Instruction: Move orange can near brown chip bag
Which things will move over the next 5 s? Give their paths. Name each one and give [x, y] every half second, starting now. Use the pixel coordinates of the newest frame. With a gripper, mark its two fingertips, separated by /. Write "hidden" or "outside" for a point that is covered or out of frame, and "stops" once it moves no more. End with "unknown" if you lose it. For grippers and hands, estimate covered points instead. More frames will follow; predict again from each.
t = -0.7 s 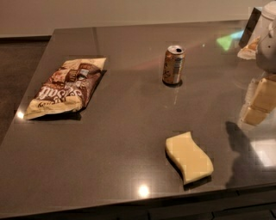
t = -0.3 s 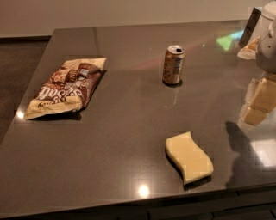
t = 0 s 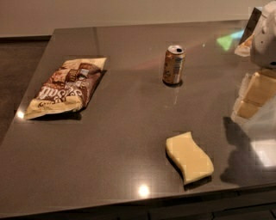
orange can: [173, 65] [173, 65] [173, 65] [173, 65] [173, 65] [173, 65] [173, 65] [173, 65] [171, 64] [159, 62] [142, 61]
robot gripper: [236, 119]/[236, 52] [218, 100]/[230, 44] [202, 82]/[220, 40] [188, 78]/[207, 45] [179, 76]/[198, 47] [173, 74]/[190, 48] [166, 72]/[183, 49] [164, 69]/[176, 51] [163, 65]/[170, 55] [151, 62]/[158, 52] [134, 63]/[142, 52]

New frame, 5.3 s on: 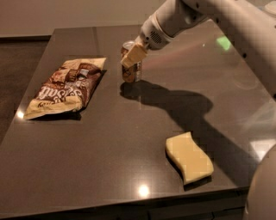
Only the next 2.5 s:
orange can: [131, 62] [118, 67] [110, 71] [108, 73] stops
robot gripper: [123, 64]/[131, 53] [110, 70]/[117, 59] [103, 75]/[110, 63] [100, 76]/[107, 64] [99, 82]/[107, 60] [99, 87]/[108, 55]

